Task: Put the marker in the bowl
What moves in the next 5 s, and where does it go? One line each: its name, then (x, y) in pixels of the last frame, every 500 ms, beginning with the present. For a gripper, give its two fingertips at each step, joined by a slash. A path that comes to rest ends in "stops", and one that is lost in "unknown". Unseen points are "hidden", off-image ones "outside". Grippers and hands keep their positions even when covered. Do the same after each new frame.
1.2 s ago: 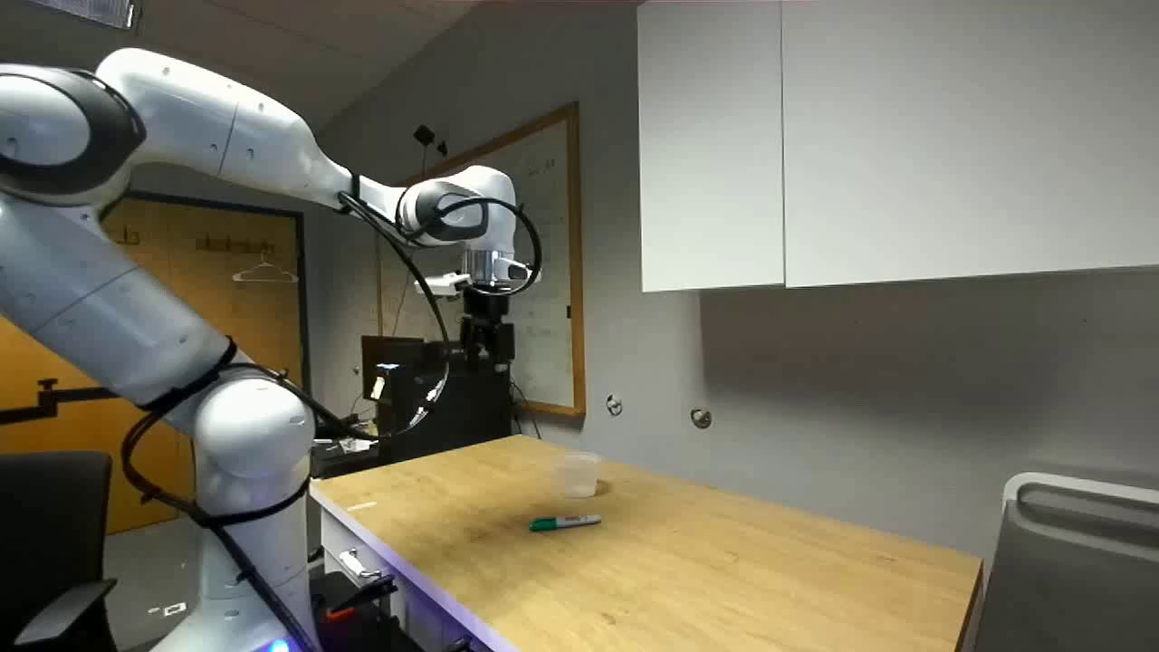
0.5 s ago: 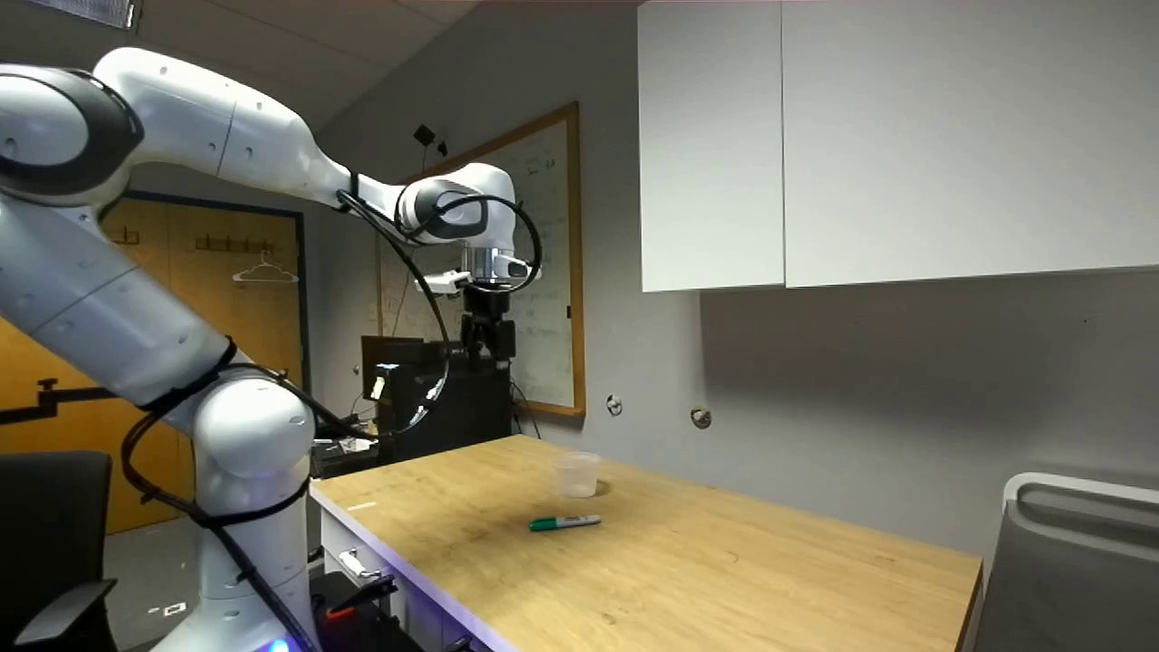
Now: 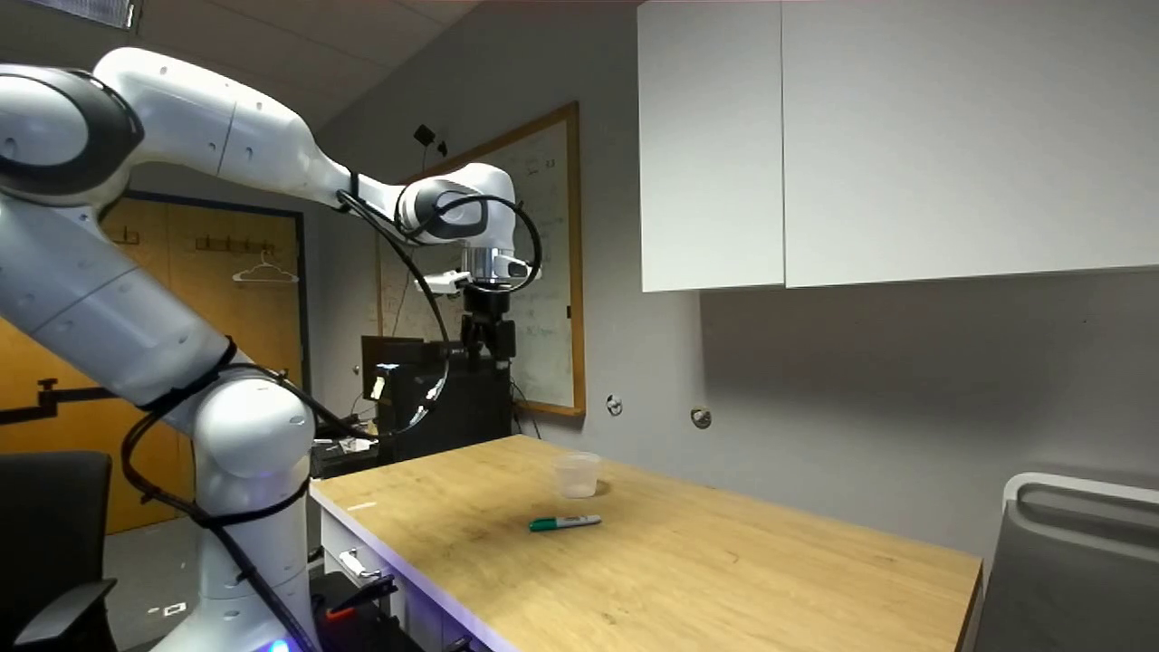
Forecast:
gripper: (500, 381)/(475, 372) (500, 381)/(475, 372) (499, 382)/(475, 373) (503, 388)/(479, 379) (519, 403)/(497, 392) (540, 417)/(522, 406) (558, 431)/(539, 418) (567, 456)/(549, 441) (574, 489)/(556, 472) (574, 512)/(559, 490) (576, 527)/(561, 505)

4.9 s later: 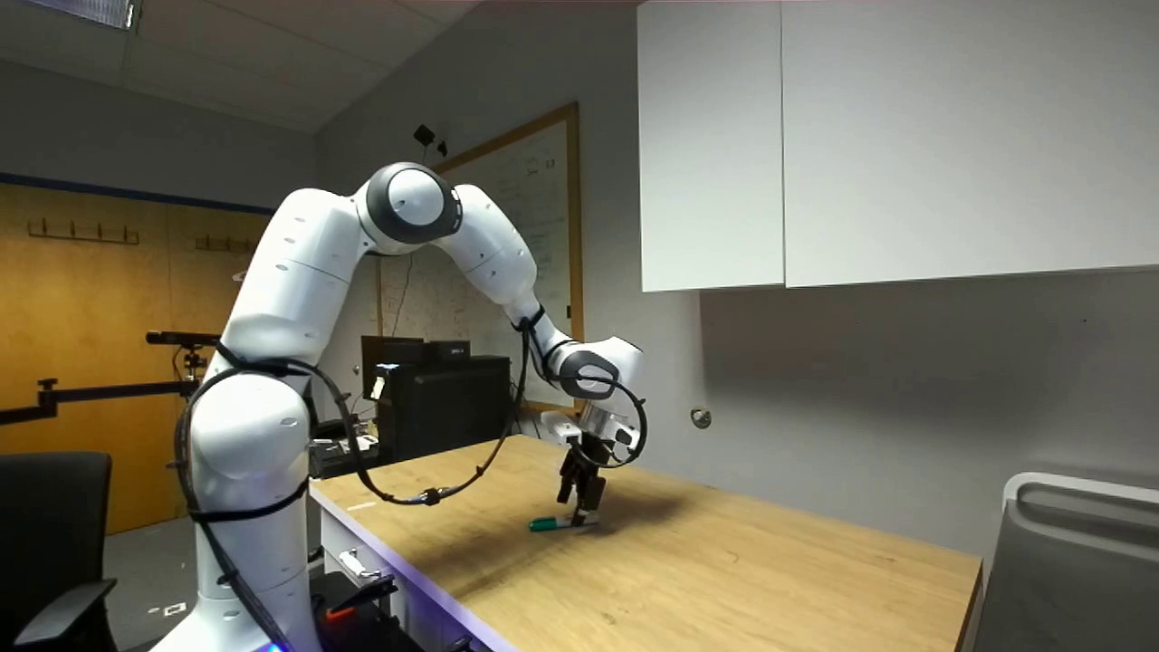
green-capped marker: (565, 523) (565, 522) (565, 520) (572, 494) (583, 451) (591, 416) (584, 412) (590, 419) (592, 442) (592, 454) (582, 469)
gripper: (576, 525)/(561, 503) (575, 534)/(564, 516) (575, 525)/(571, 519) (582, 504)/(579, 500) (600, 438)/(596, 435) (600, 409)/(597, 407) (591, 407)/(588, 405) (597, 414)/(594, 412) (599, 437)/(596, 435) (599, 450)/(596, 447) (601, 452)/(591, 445)

